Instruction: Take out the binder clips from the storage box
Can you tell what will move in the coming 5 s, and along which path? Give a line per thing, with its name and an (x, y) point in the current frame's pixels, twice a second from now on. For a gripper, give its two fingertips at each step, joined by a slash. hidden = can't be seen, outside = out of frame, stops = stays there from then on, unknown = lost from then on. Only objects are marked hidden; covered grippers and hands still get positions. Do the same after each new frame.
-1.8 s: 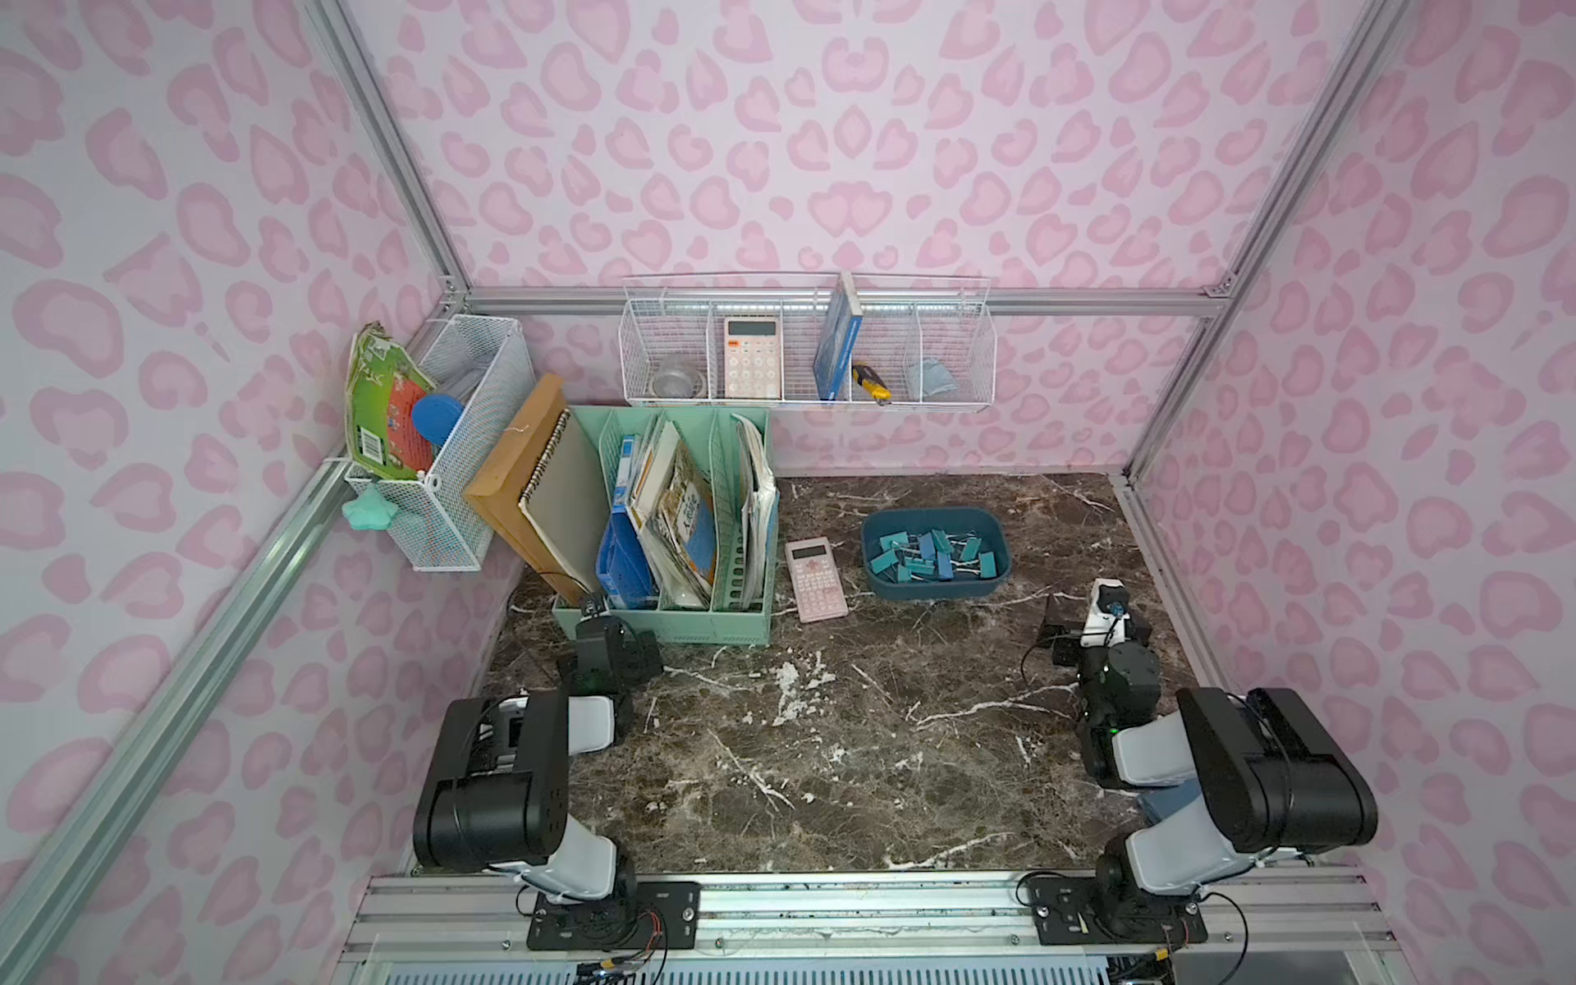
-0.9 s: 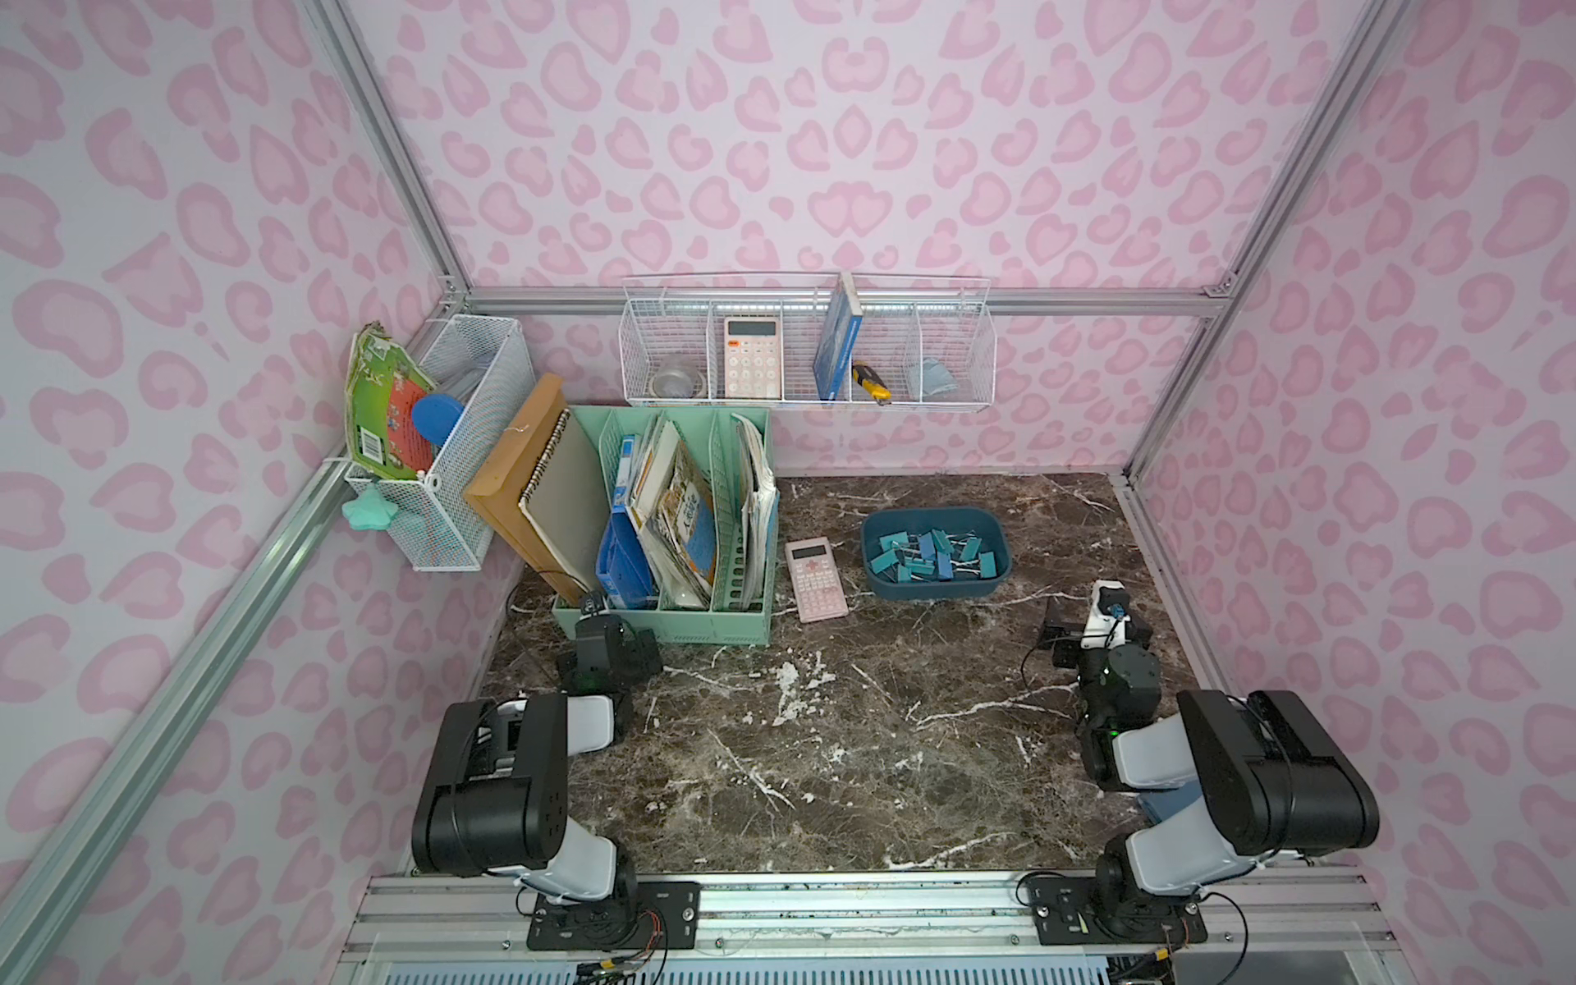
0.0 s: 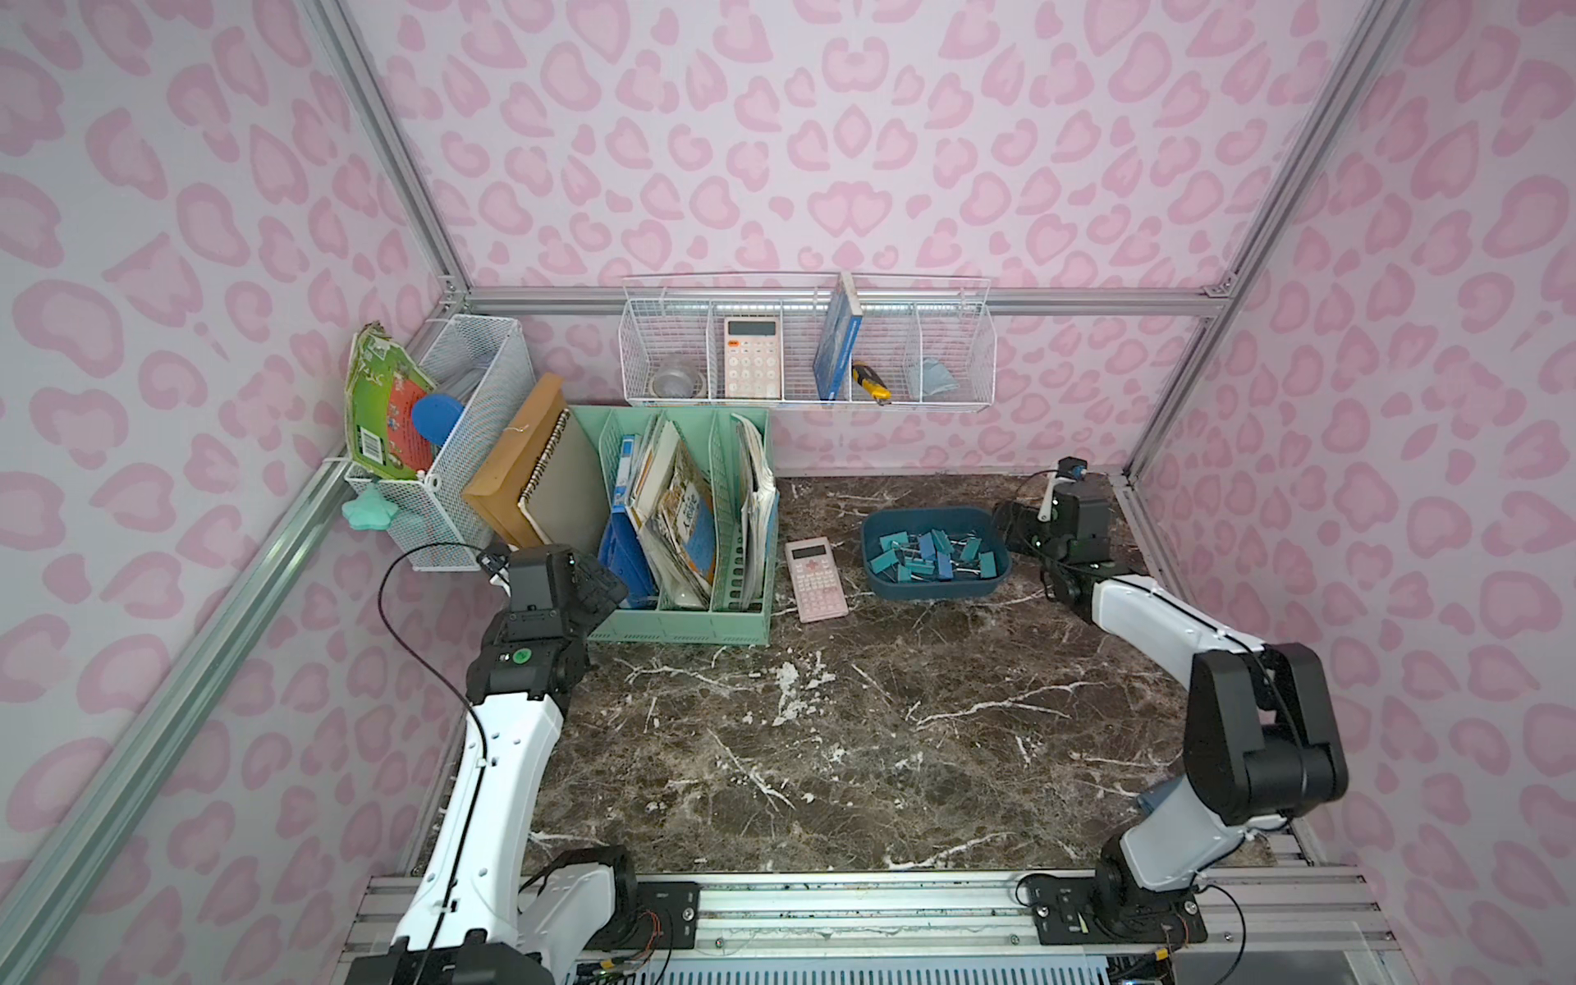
dark teal storage box: (936, 552) (936, 552) (930, 579) (918, 620) (884, 648) (856, 639) stops
blue binder clip: (926, 547) (926, 547) (921, 571) (911, 611) (875, 640) (848, 631) stops
teal binder clip: (941, 544) (941, 544) (938, 569) (928, 607) (893, 635) (865, 626) hidden hidden hidden hidden hidden
teal binder clip: (894, 542) (894, 542) (891, 565) (879, 603) (841, 634) (813, 626) stops
teal binder clip: (918, 566) (918, 566) (911, 591) (899, 631) (867, 664) (840, 655) stops
left gripper: (571, 574)/(620, 591) (640, 586)/(677, 618) (679, 580)/(710, 612) (709, 575)/(734, 607) (723, 574)/(744, 606) (738, 583)/(756, 618) (743, 591)/(760, 628) (739, 596)/(757, 633) stops
right gripper: (1005, 537)/(1012, 510) (1000, 547)/(1012, 539) (997, 579)/(1011, 573) (988, 622)/(1003, 617) (953, 650)/(968, 645) (921, 637)/(937, 632) (869, 631)/(889, 628) (836, 631)/(858, 629) stops

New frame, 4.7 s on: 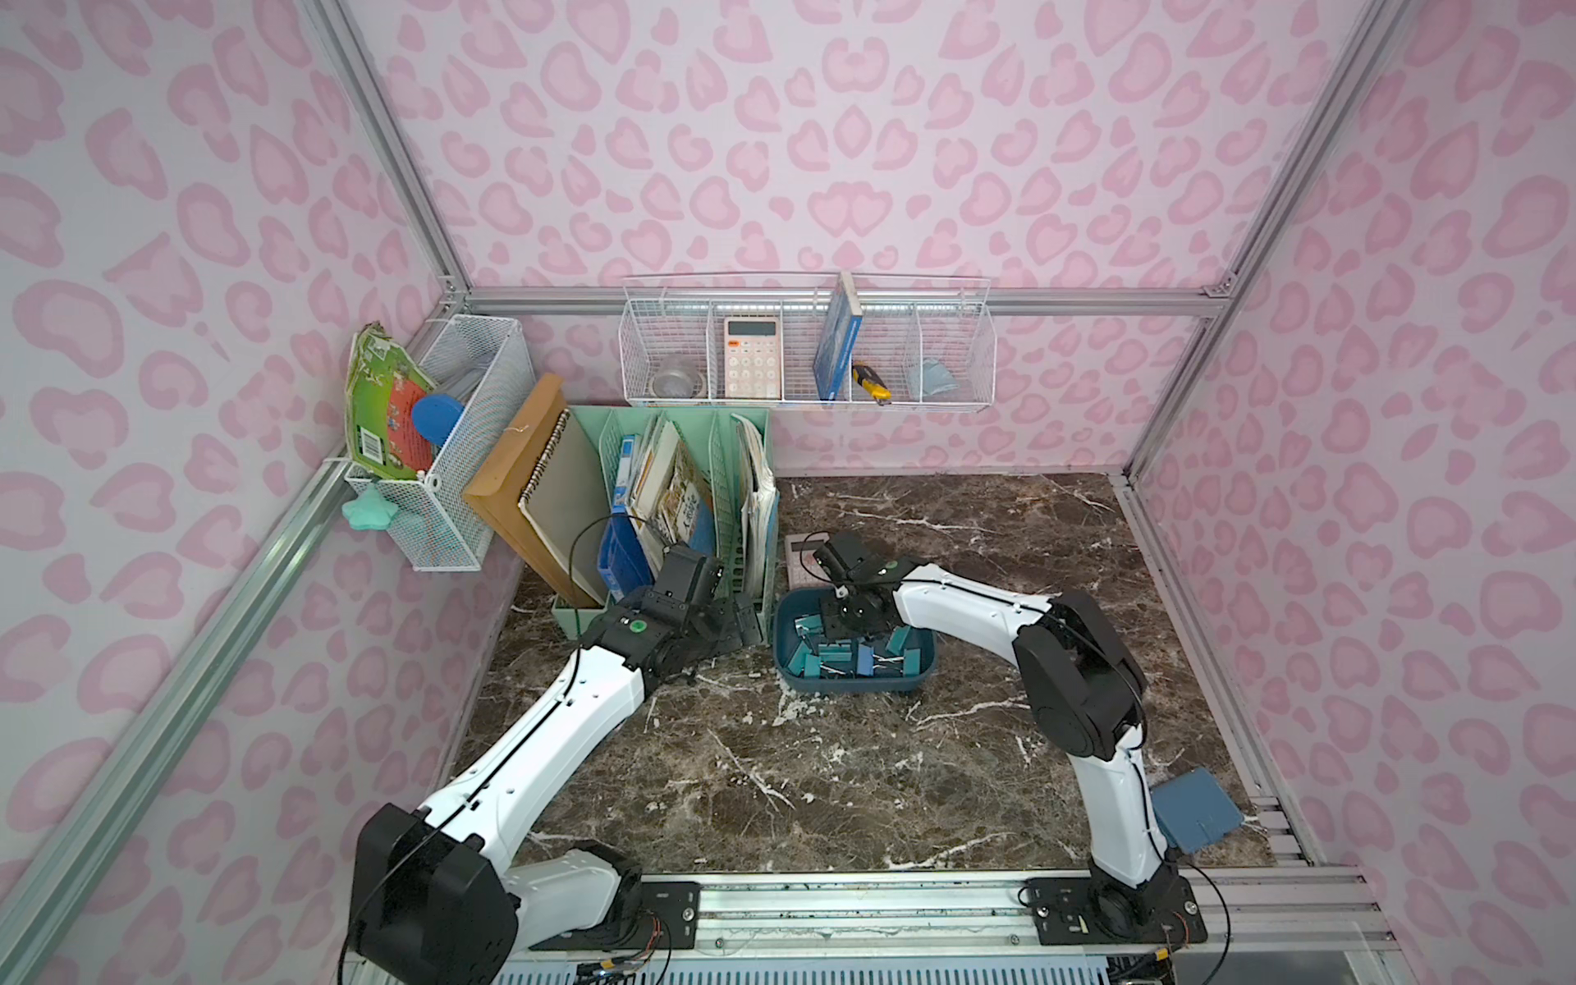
blue binder clip: (845, 630) (845, 630) (845, 629) (834, 634) (780, 664) (725, 695) (682, 719) stops
left gripper: (731, 606)/(751, 643) (731, 602)/(751, 639) (731, 599)/(751, 636) (723, 602)/(743, 638) (679, 629)/(701, 662) (636, 657)/(659, 687) (616, 667)/(641, 695) (686, 610)/(712, 644) (729, 585)/(752, 620) stops
right gripper: (832, 633)/(855, 633) (833, 631)/(854, 631) (834, 629)/(853, 629) (824, 634)/(841, 634) (771, 662)/(788, 665) (717, 691)/(735, 697) (702, 699)/(721, 706) (819, 638)/(843, 641) (854, 631)/(876, 633) stops

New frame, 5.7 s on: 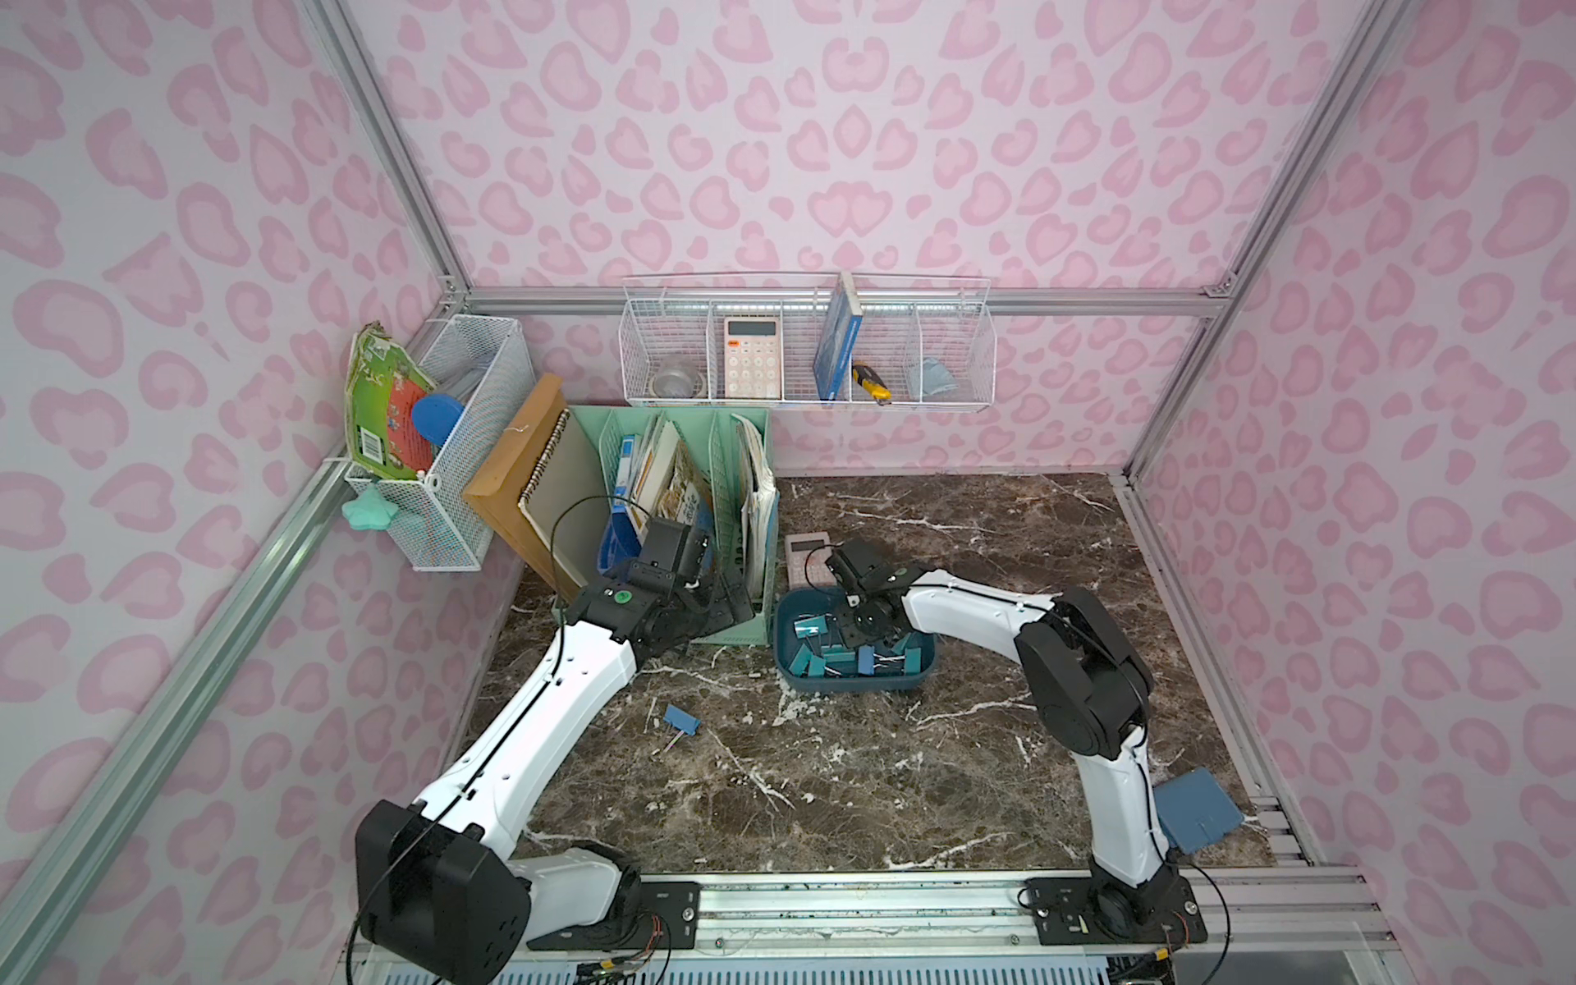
left gripper: (731, 581)/(751, 618) (716, 579)/(739, 616) (704, 589)/(728, 625) (702, 591)/(726, 628) (702, 591)/(726, 628) (690, 599)/(715, 636) (697, 605)/(722, 642) (703, 602)/(727, 639) stops

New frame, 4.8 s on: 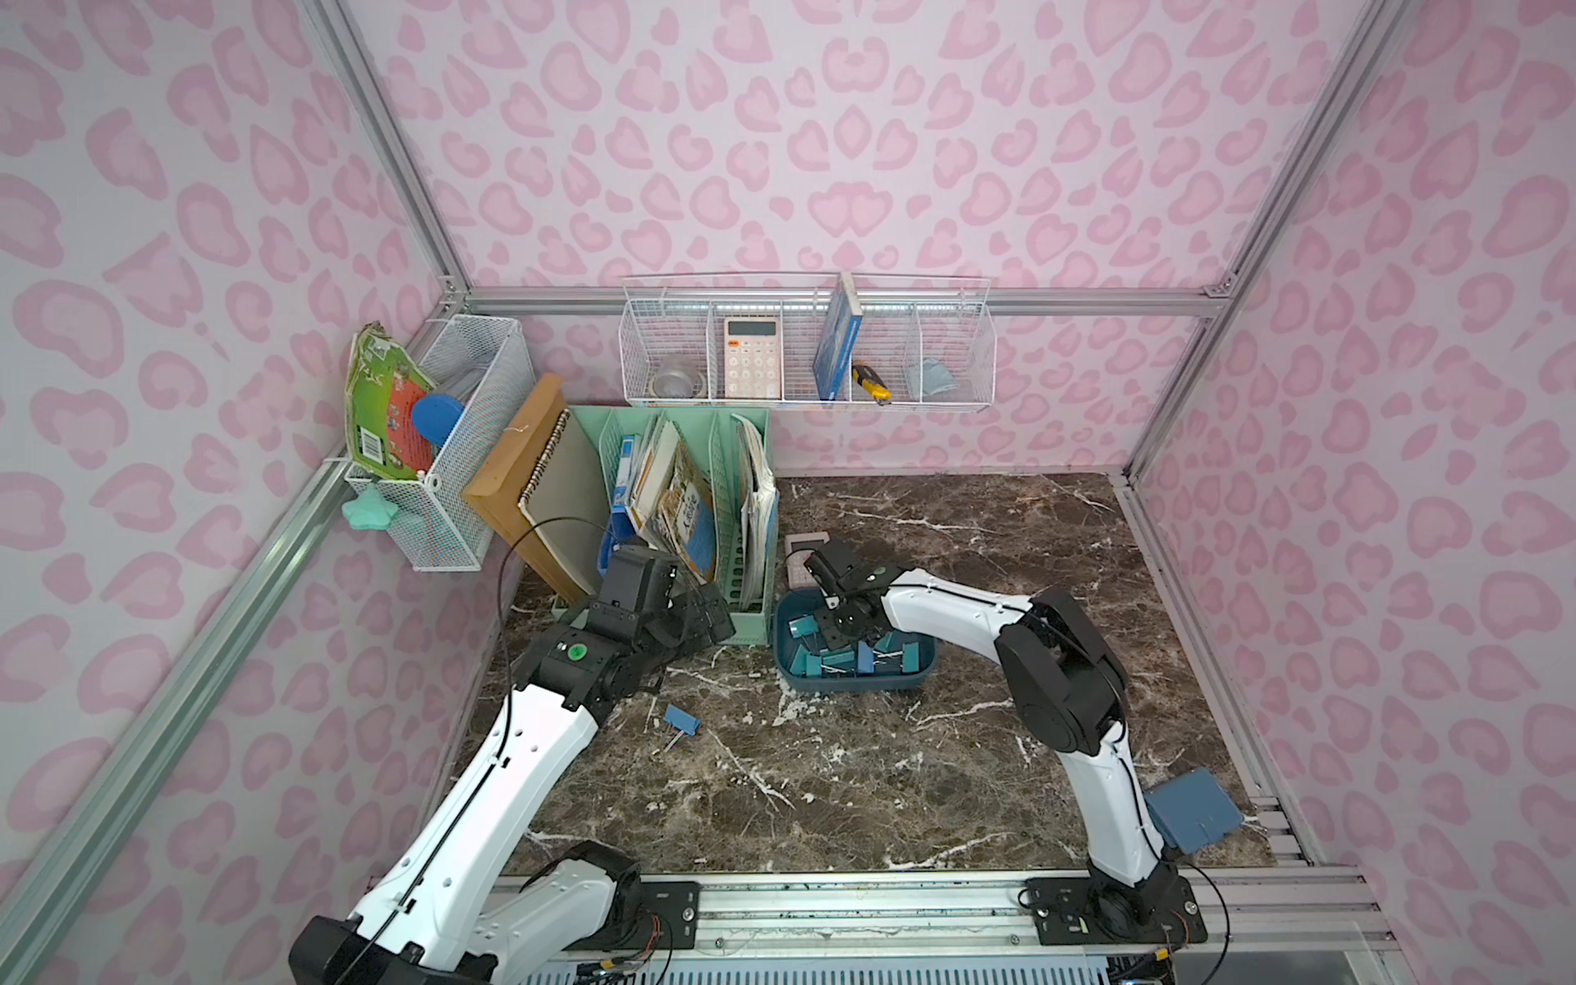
teal binder clip: hidden (837, 633) hidden hidden (709, 744) stops
left gripper: (709, 593)/(734, 630) (707, 591)/(731, 628) (648, 611)/(675, 650) (622, 646)/(651, 683) (644, 637)/(672, 676) (701, 605)/(723, 641) (721, 599)/(741, 634) (722, 601)/(742, 637) (719, 601)/(739, 638) (705, 600)/(728, 639) (658, 618)/(685, 657)
right gripper: (830, 645)/(850, 640) (827, 633)/(845, 633) (749, 712)/(766, 717) (712, 738)/(727, 747) (737, 707)/(760, 713) (817, 640)/(839, 641) (802, 640)/(824, 642) (800, 642)/(820, 643) (805, 636)/(822, 634) (794, 652)/(811, 653) (751, 724)/(768, 726)

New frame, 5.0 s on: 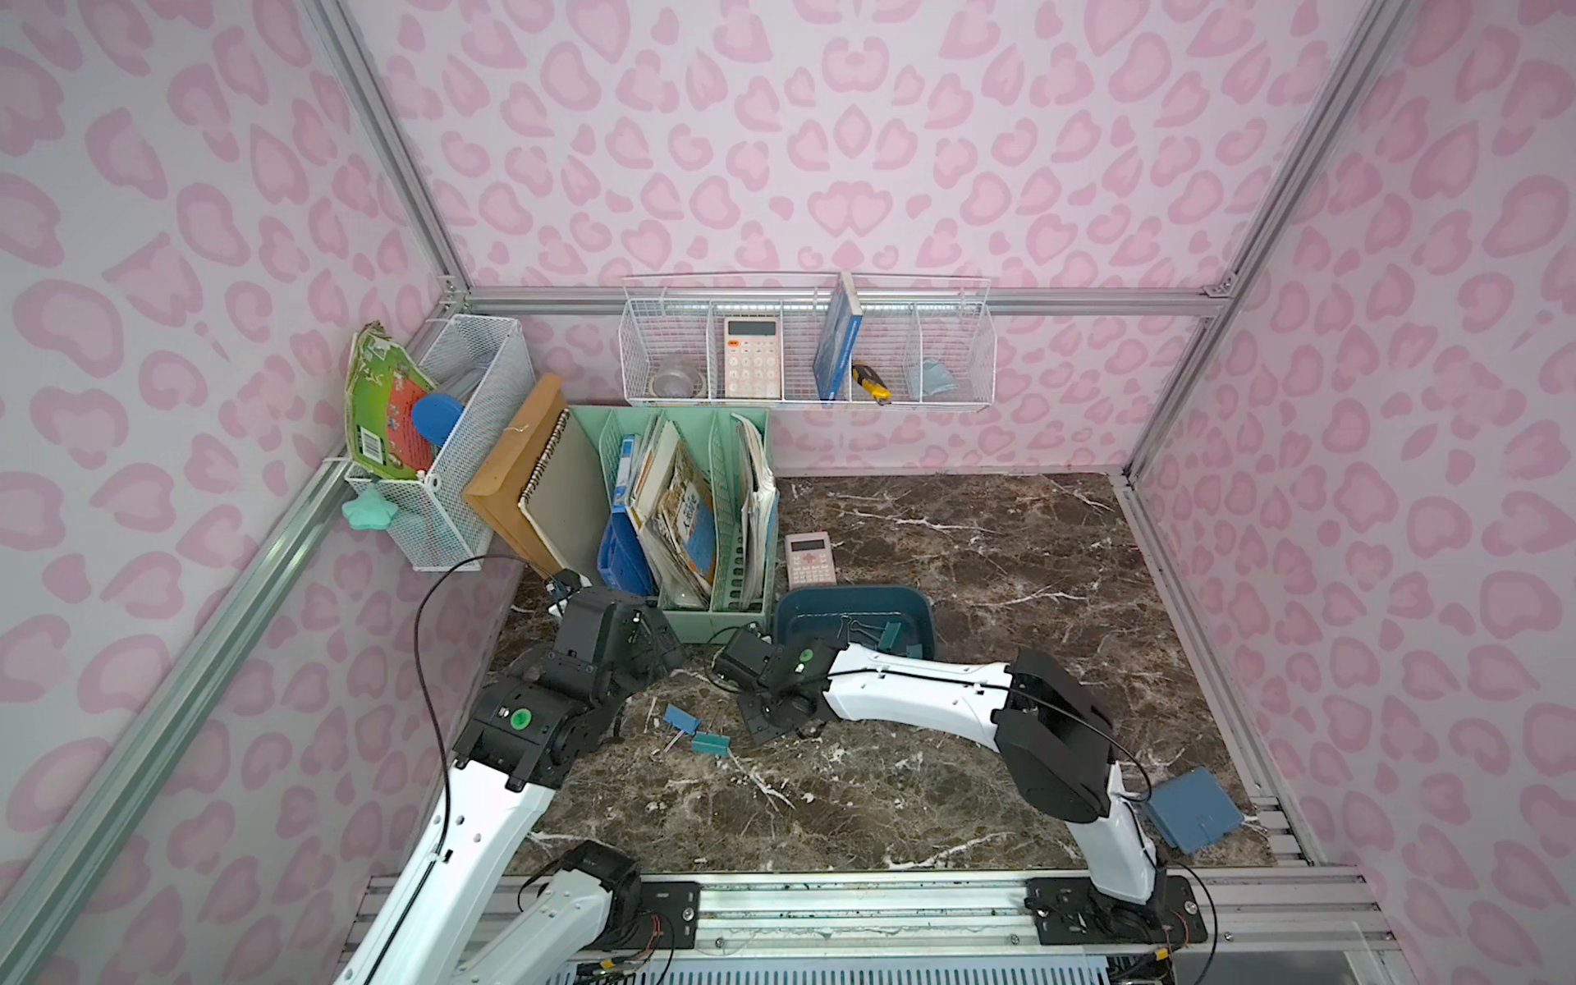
teal binder clip: hidden hidden hidden (842, 650) (842, 650) (842, 650) (842, 650) (842, 650) (842, 649) (838, 656) (814, 709)
left gripper: (658, 618)/(685, 657) (663, 620)/(692, 657) (709, 598)/(731, 633) (768, 615)/(795, 603) (789, 621)/(819, 614) (808, 621)/(837, 617) (822, 625)/(850, 622) (826, 638)/(852, 635) (830, 647)/(850, 642) (825, 653)/(846, 648) (800, 707)/(825, 702)
right gripper: (751, 724)/(768, 726) (755, 713)/(774, 719) (830, 657)/(857, 660) (896, 616)/(925, 623) (915, 606)/(941, 611) (919, 606)/(943, 611) (921, 610)/(943, 615) (921, 611)/(943, 616) (920, 610)/(943, 615) (915, 609)/(940, 614) (908, 627)/(934, 632)

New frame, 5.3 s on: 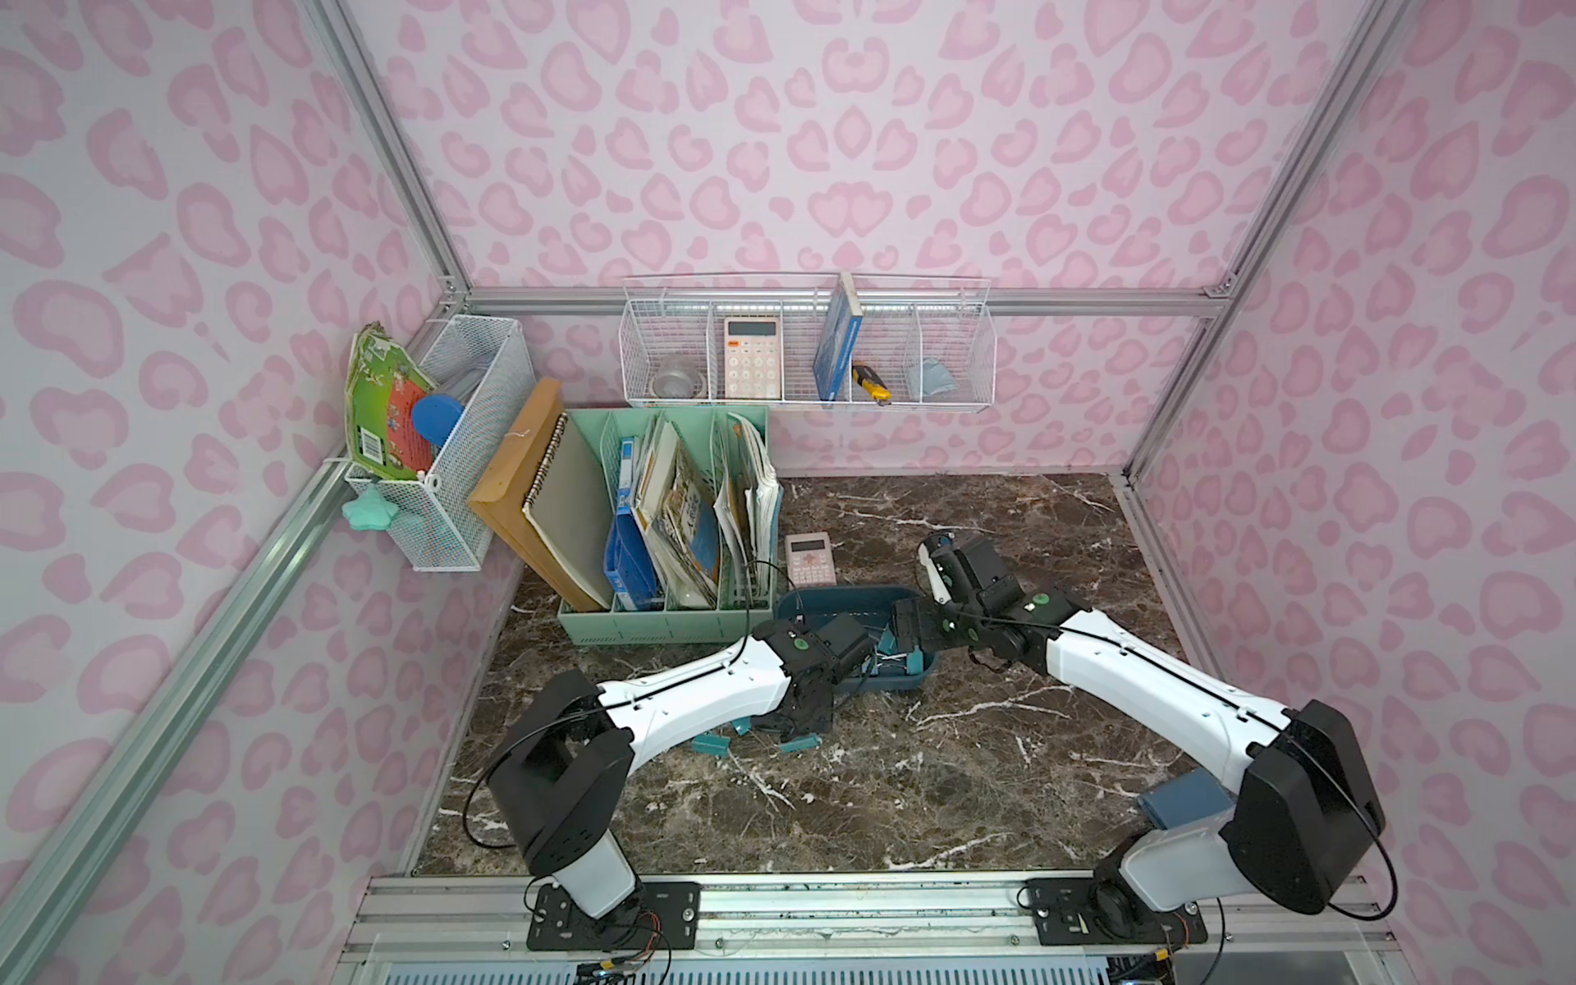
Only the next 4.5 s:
left gripper: (785, 739)/(813, 734) (790, 741)/(819, 736) (806, 670)/(836, 667) (805, 655)/(834, 653) (805, 650)/(834, 646) (809, 640)/(837, 636) (804, 654)/(834, 650) (805, 636)/(835, 631) stops

